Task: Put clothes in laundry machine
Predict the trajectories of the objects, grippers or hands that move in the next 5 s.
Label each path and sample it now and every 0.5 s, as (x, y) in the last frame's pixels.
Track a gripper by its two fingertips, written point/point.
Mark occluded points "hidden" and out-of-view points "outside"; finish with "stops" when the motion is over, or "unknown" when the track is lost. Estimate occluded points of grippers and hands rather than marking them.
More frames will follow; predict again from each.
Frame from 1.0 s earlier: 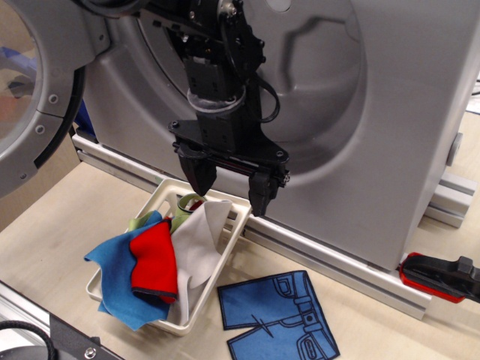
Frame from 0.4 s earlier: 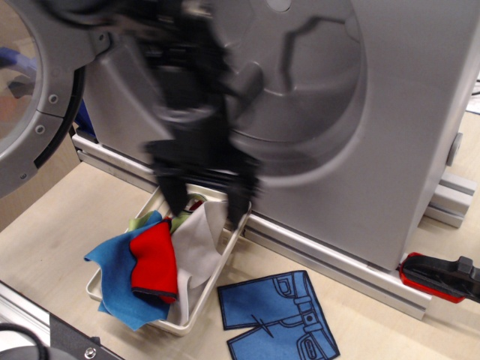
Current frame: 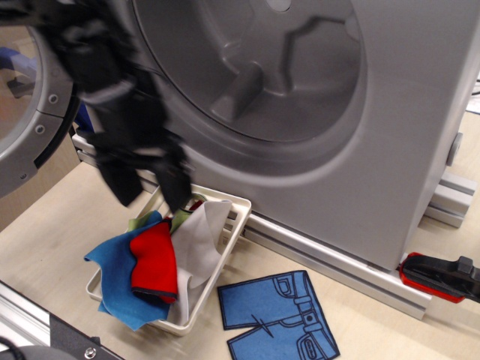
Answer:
red cloth: (155, 259) (155, 259) (155, 259) (160, 263) (173, 266) (169, 262) (169, 251) (178, 200) (203, 121) (220, 98) (245, 100)
blue cloth: (128, 274) (128, 274) (129, 274) (138, 278) (151, 283) (156, 284) (161, 279) (166, 232) (194, 150) (213, 126) (233, 124)
light grey cloth: (197, 251) (197, 251) (197, 251) (199, 252) (206, 251) (205, 252) (205, 243) (218, 199) (244, 124) (260, 94) (283, 92)
green cloth: (169, 219) (169, 219) (169, 219) (172, 219) (183, 219) (184, 214) (184, 199) (199, 142) (229, 55) (242, 32) (264, 30)
black robot gripper: (126, 205)/(177, 211) (106, 225)/(155, 221) (98, 253)/(155, 241) (116, 260)/(175, 249) (135, 272)/(197, 265) (148, 274)/(179, 273) (153, 259)/(176, 262) (161, 203)/(187, 211) (195, 122)/(215, 129) (214, 100)/(231, 105) (236, 98)/(255, 103)

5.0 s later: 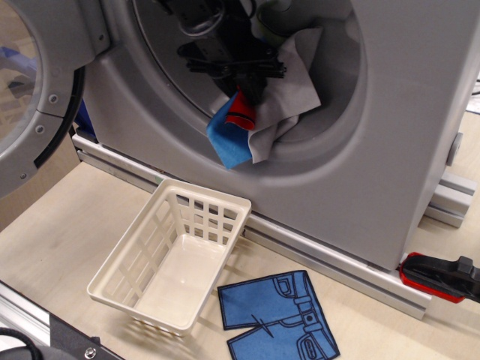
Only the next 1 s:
red cloth: (245, 100) (246, 107) (247, 121)
blue cloth: (233, 124) (238, 128) (244, 135)
light grey cloth: (283, 92) (288, 93) (293, 94)
black robot gripper: (236, 98)/(255, 103) (229, 105)/(264, 112) (219, 116)/(266, 128)

